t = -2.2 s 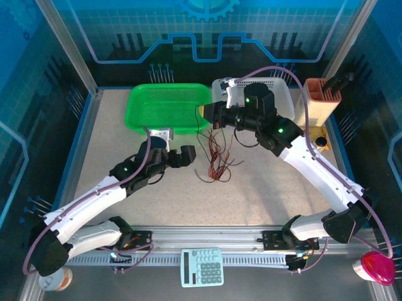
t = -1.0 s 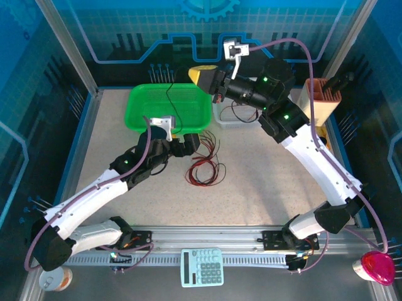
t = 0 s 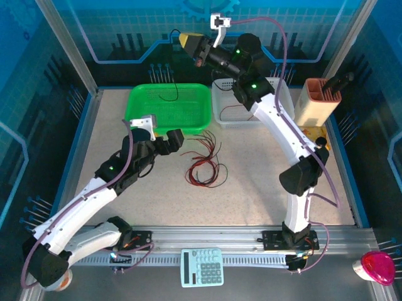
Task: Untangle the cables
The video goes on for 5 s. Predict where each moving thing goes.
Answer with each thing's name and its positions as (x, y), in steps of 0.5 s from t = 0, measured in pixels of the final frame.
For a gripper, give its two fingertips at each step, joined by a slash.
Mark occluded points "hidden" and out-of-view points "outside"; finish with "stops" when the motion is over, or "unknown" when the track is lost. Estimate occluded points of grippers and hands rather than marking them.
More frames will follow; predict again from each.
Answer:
short black cable: (171, 72) (171, 95) (172, 105) (174, 110) (176, 109) (183, 105) (189, 105) stops
robot's left gripper: (157, 134)/(179, 131) (145, 133)/(167, 128) (143, 136)/(164, 130) (143, 137)/(164, 130) (143, 139)/(164, 132) (148, 137)/(170, 131) (177, 112)/(199, 108) (193, 102)/(213, 100) (189, 104)/(208, 102) (184, 109)/(204, 107) (177, 116)/(196, 113)
robot's right gripper: (181, 37)/(181, 37) (171, 57)/(172, 56) (174, 105)/(175, 105) (172, 109)/(181, 109) (166, 109)/(178, 107) (180, 93)/(194, 91) (209, 104)/(229, 102) (232, 111)/(254, 114) (235, 118)/(255, 121) stops

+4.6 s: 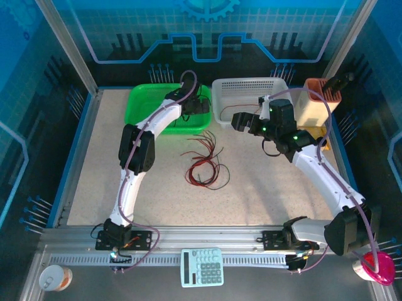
short black cable: (190, 105) (190, 105) (190, 105) (190, 105) (190, 105) (190, 105) (190, 105) (189, 107) (185, 110) (182, 111) (181, 112)
robot's left gripper: (184, 110)/(203, 108) (174, 116)/(193, 114) (167, 115)/(186, 113) (151, 117)/(171, 114) (170, 107)/(190, 104) (183, 96)/(202, 90) (187, 106)/(200, 95) (195, 103)/(200, 94) (197, 104)/(198, 104) (183, 112)/(193, 103) (181, 94)/(197, 85)
robot's right gripper: (235, 118)/(254, 122) (234, 118)/(253, 122) (234, 120)/(252, 123) (233, 122)/(250, 125) (232, 127)/(246, 129) (231, 136)/(243, 138) (232, 134)/(245, 136) (233, 136)/(245, 138) (234, 136)/(246, 138) (230, 140)/(243, 141) (226, 156)/(240, 156)

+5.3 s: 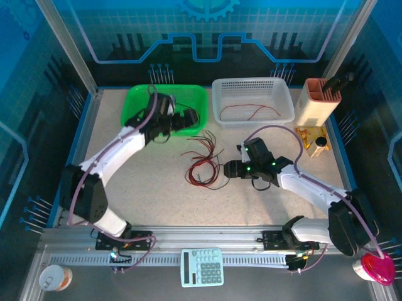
long black cable: (214, 169) (214, 169) (214, 169) (214, 169) (214, 169) (214, 169) (214, 169) (214, 168) (212, 160) (210, 149) (208, 143)
robot's left gripper: (176, 125)/(195, 118) (165, 157)/(185, 151) (166, 156)/(186, 150) (171, 159)/(190, 152) (172, 160)/(190, 152) (157, 153)/(174, 142) (157, 154)/(174, 142) (158, 154)/(175, 142) (165, 152)/(180, 141) (176, 153)/(190, 149) (195, 149)/(205, 151)
robot's right gripper: (226, 170)/(238, 170) (222, 183)/(233, 182) (224, 184)/(229, 184) (220, 168)/(220, 168) (207, 183)/(215, 179) (205, 189)/(212, 183) (209, 191)/(215, 186) (210, 188)/(211, 187) (207, 162)/(208, 162) (207, 135)/(207, 135) (205, 130)/(205, 130)

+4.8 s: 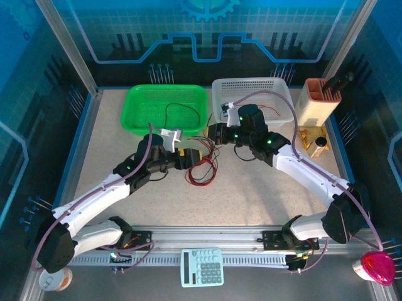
long black cable: (209, 144) (208, 143) (208, 143) (208, 142) (208, 135) (207, 130) (207, 119) (195, 93) (179, 68) (170, 61) (168, 74)
robot's left gripper: (190, 152)/(201, 154) (198, 144)/(207, 146) (205, 137)/(211, 138) (209, 137)/(210, 137) (211, 127)/(211, 127) (211, 121)/(211, 121) (212, 106)/(212, 106) (191, 67)/(191, 67) (165, 39)/(165, 39) (159, 25)/(159, 25) (160, 21)/(160, 21)
robot's right gripper: (206, 131)/(207, 131) (204, 128)/(204, 128) (204, 128)/(204, 128) (205, 127)/(208, 128) (220, 134)/(233, 136) (219, 152)/(234, 147) (202, 149)/(215, 146) (198, 155)/(211, 153) (199, 157)/(212, 156) (199, 152)/(213, 150) (209, 150)/(226, 144)

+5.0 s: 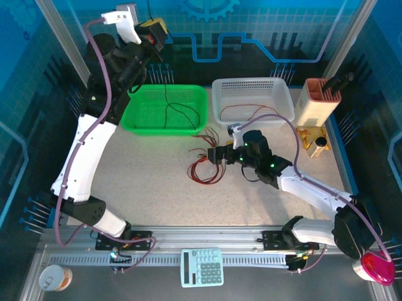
long black cable: (168, 74) (155, 67) (155, 96) (160, 109) (163, 112) stops
robot's left gripper: (160, 21)/(160, 21) (149, 26)/(149, 26) (167, 95)/(167, 95) (168, 108)/(168, 108) (167, 118)/(183, 118) (163, 94)/(185, 93) (158, 136)/(177, 131) (163, 163)/(183, 159) (166, 165)/(185, 159) (168, 162)/(187, 155) (171, 161)/(190, 153)
robot's right gripper: (209, 150)/(227, 144) (221, 147)/(242, 143) (234, 140)/(256, 139) (219, 151)/(238, 147) (220, 147)/(239, 143) (220, 150)/(240, 147) (221, 160)/(233, 160) (220, 163)/(229, 163) (209, 158)/(217, 156) (212, 164)/(217, 163) (209, 161)/(217, 159)

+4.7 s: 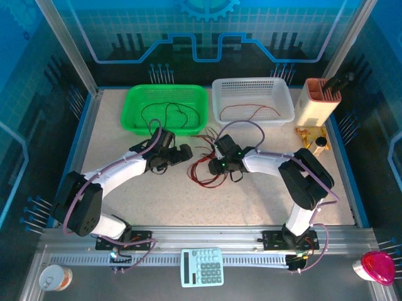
robot's left gripper: (169, 162)/(188, 155) (171, 161)/(190, 153) (171, 161)/(190, 153) (173, 160)/(192, 152) (179, 156)/(194, 146) (189, 145)/(197, 139) (195, 139)/(199, 135) (199, 136)/(199, 136) (210, 119)/(210, 119) (212, 125)/(213, 125) (202, 125)/(215, 120)
robot's right gripper: (212, 168)/(219, 167) (209, 156)/(216, 154) (210, 157)/(216, 155) (213, 157)/(213, 157) (213, 153)/(214, 153) (212, 153)/(212, 153) (211, 153)/(211, 153) (206, 156)/(218, 152) (204, 153)/(218, 148) (204, 140)/(215, 135) (213, 138)/(214, 138)

